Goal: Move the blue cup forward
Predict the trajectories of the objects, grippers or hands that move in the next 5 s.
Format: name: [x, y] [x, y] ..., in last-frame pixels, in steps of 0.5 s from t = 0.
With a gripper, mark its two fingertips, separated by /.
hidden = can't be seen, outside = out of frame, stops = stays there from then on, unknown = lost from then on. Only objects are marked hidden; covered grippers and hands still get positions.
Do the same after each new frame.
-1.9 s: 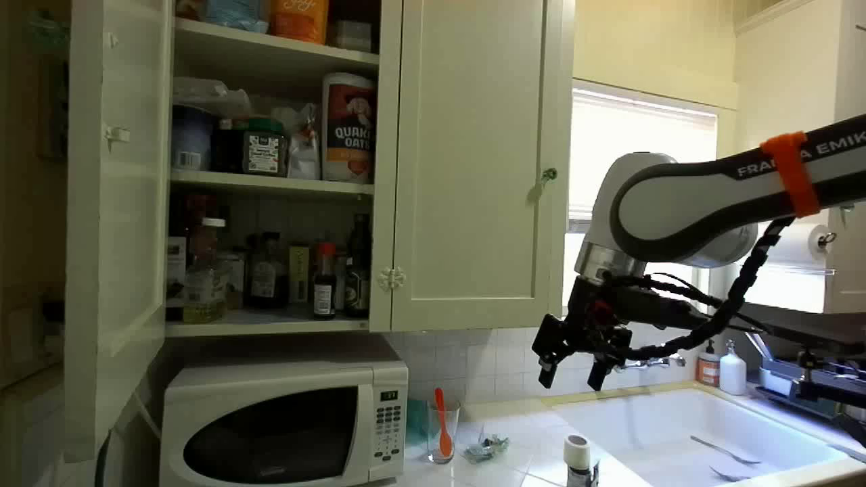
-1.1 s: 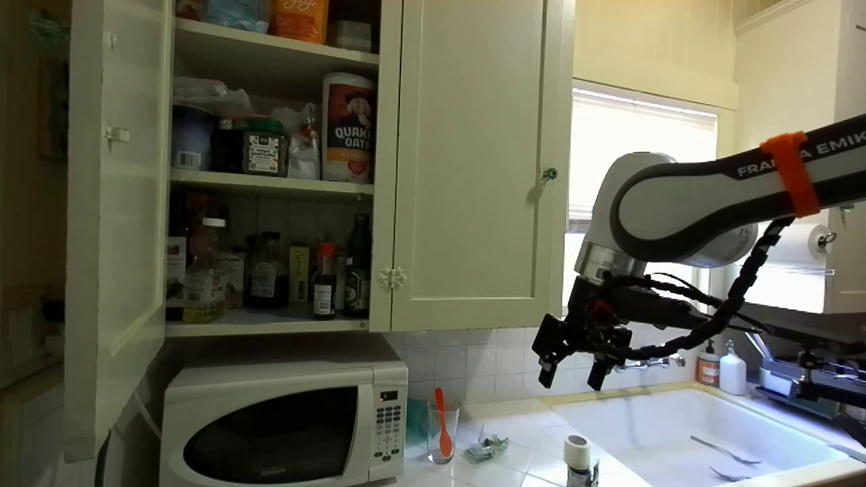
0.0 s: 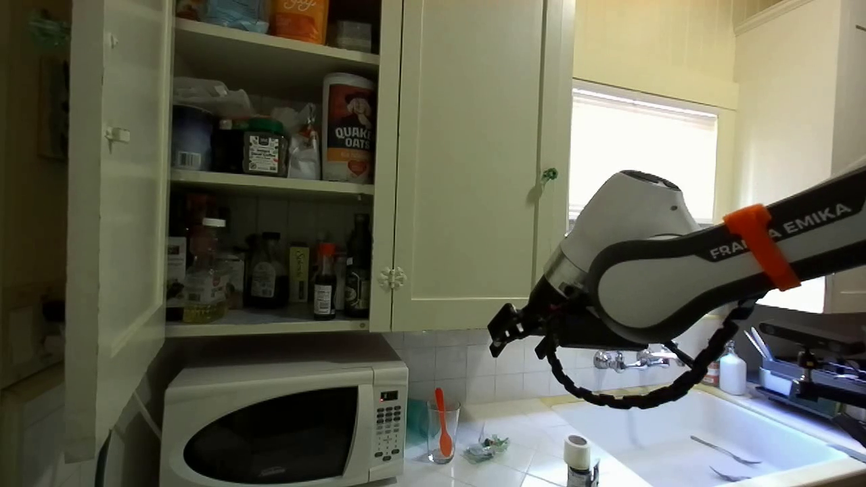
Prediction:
gripper: [537, 354]/[495, 353] [555, 365]/[514, 364] [600, 409]/[557, 409] [642, 419]/[599, 430] [641, 416]/[599, 428] [606, 404]/[574, 430] [569, 382]/[552, 418] [559, 401]/[558, 443] [570, 434]/[577, 477] [570, 437]/[578, 480] [556, 404]/[559, 444]

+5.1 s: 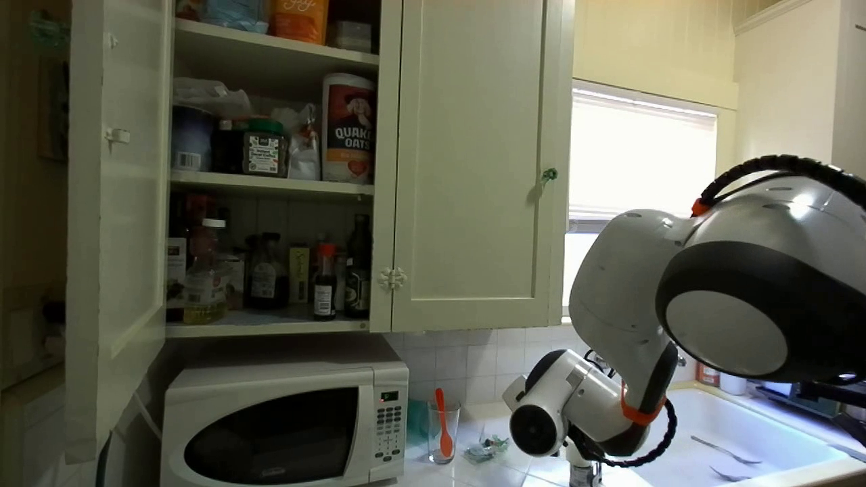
gripper: [551, 398]/[555, 438] [515, 383]/[519, 421] [494, 397]/[498, 434] [496, 400]/[498, 439] [494, 388]/[492, 425] [461, 397]/[460, 436] [459, 392]/[460, 430] [432, 396]/[434, 435] [424, 385]/[426, 422] [422, 391]/[425, 429] [430, 400]/[435, 437]

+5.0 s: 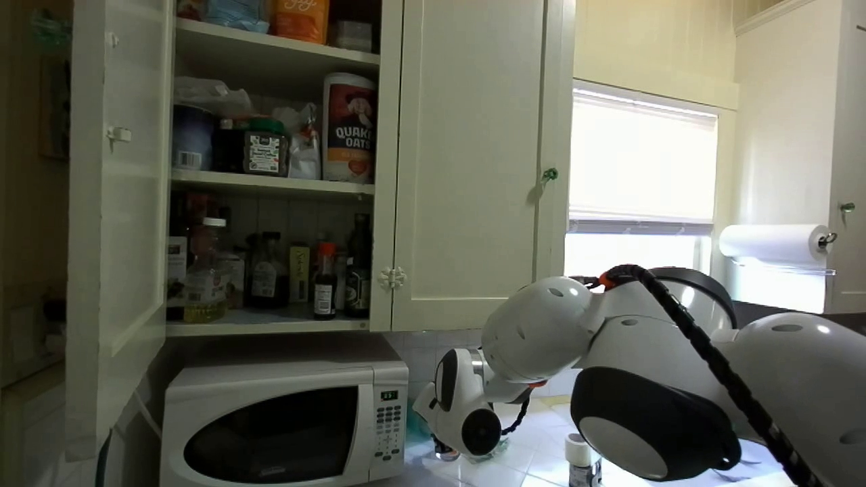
clear drinking glass: [448, 430] [457, 426] [464, 421] [467, 419] [470, 417] hidden hidden hidden hidden hidden hidden
gripper: [430, 400]/[435, 437] [440, 399]/[446, 435] [450, 398]/[457, 433] [460, 397]/[469, 431] [466, 398]/[475, 432] [448, 395]/[457, 430] [442, 392]/[450, 426] [432, 386]/[438, 419] [431, 392]/[437, 426] [441, 390]/[449, 423] [433, 389]/[441, 420]

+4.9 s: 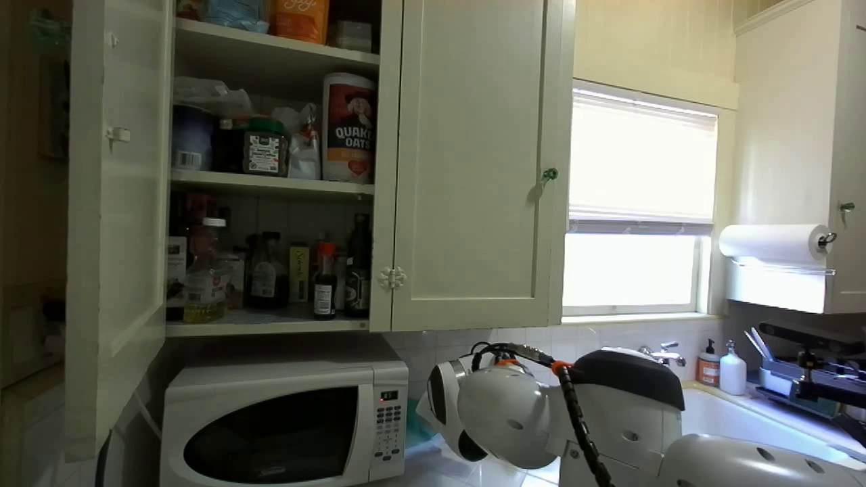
blue translucent cup: [417, 422] [418, 422] [419, 422] [421, 424] [427, 431] [449, 445] [477, 453] [510, 439] [514, 423] [538, 425] [542, 434]
gripper: [435, 388]/[443, 420] [432, 396]/[436, 416] [433, 407]/[433, 409] [429, 408]/[429, 409] [428, 414]/[428, 415] [455, 424]/[455, 425] [498, 429]/[498, 429] [518, 419]/[519, 419] [521, 394]/[522, 395] [543, 390]/[544, 391] [547, 392]/[548, 393]

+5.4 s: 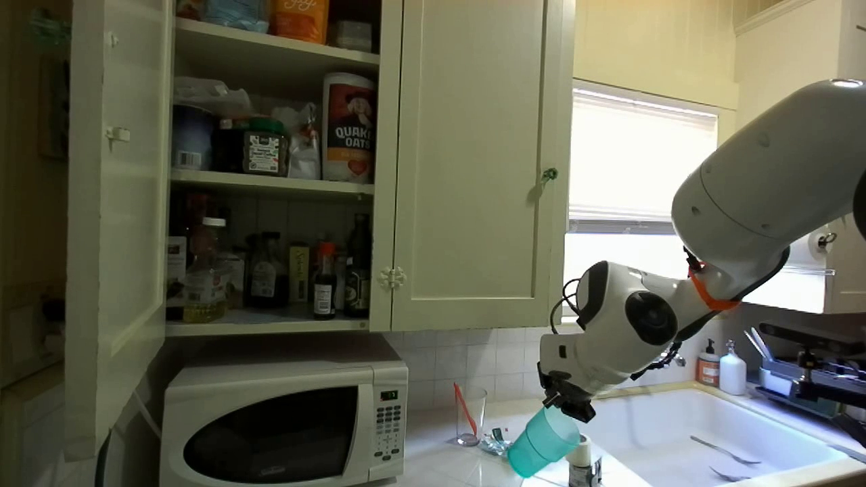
blue translucent cup: [544, 442] [544, 446] [546, 448] [561, 459] [572, 458] [582, 457] [585, 460] [575, 460] [562, 460] stops
gripper: [548, 404]/[548, 405] [548, 409]/[549, 410] [547, 409]/[548, 410] [565, 420]/[565, 421] [583, 420]/[583, 421] [580, 420]/[580, 421] [579, 422]/[581, 423] [567, 421]/[568, 421] [554, 426]/[555, 426] [551, 434]/[552, 435] [549, 427]/[572, 436]

